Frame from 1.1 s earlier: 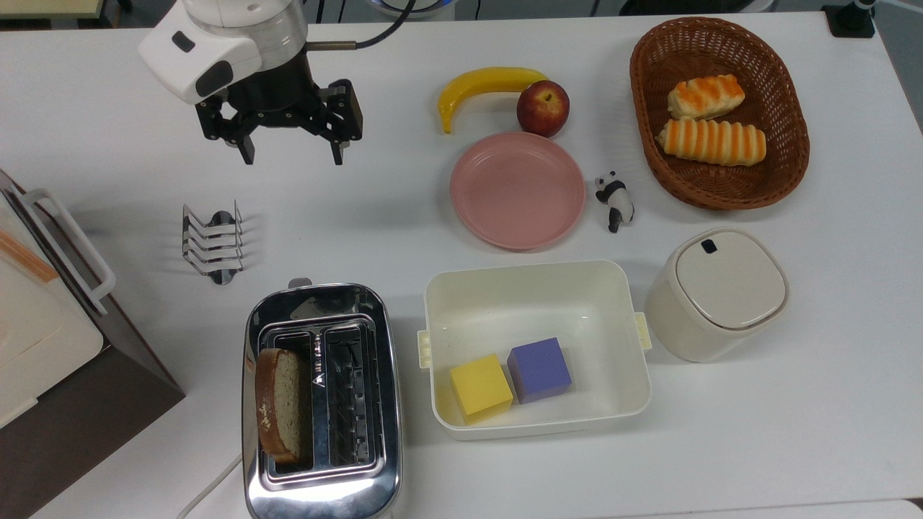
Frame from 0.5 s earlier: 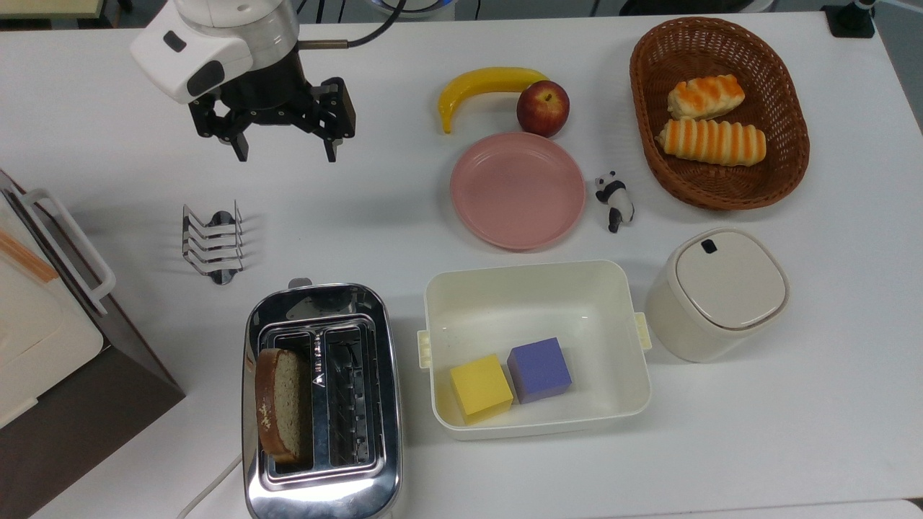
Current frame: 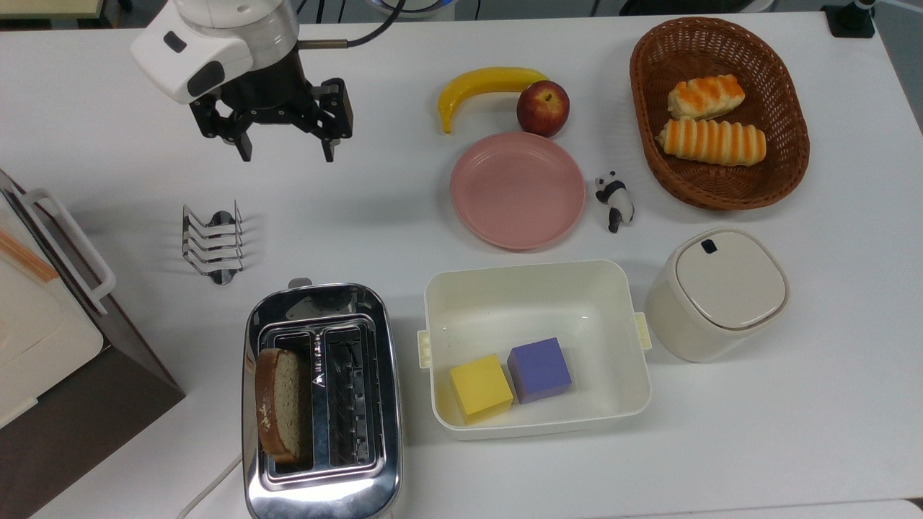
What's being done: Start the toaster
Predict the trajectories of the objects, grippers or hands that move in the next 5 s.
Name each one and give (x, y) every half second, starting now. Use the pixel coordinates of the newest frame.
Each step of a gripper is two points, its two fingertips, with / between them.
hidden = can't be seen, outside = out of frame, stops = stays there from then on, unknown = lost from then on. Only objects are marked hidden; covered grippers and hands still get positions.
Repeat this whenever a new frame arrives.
slice of bread: (280, 405) (280, 405) (280, 405) (280, 405) (280, 405) (284, 407) (278, 411) (271, 419) stops
gripper: (254, 157)/(328, 158) (284, 163)/(290, 163) (280, 169)/(281, 169) (277, 234)/(278, 234) (286, 279)/(287, 279) (304, 293)/(305, 293) (312, 320)/(313, 320) (282, 294)/(283, 295) (269, 209)/(273, 209) (266, 168)/(294, 168) (230, 153)/(310, 153)

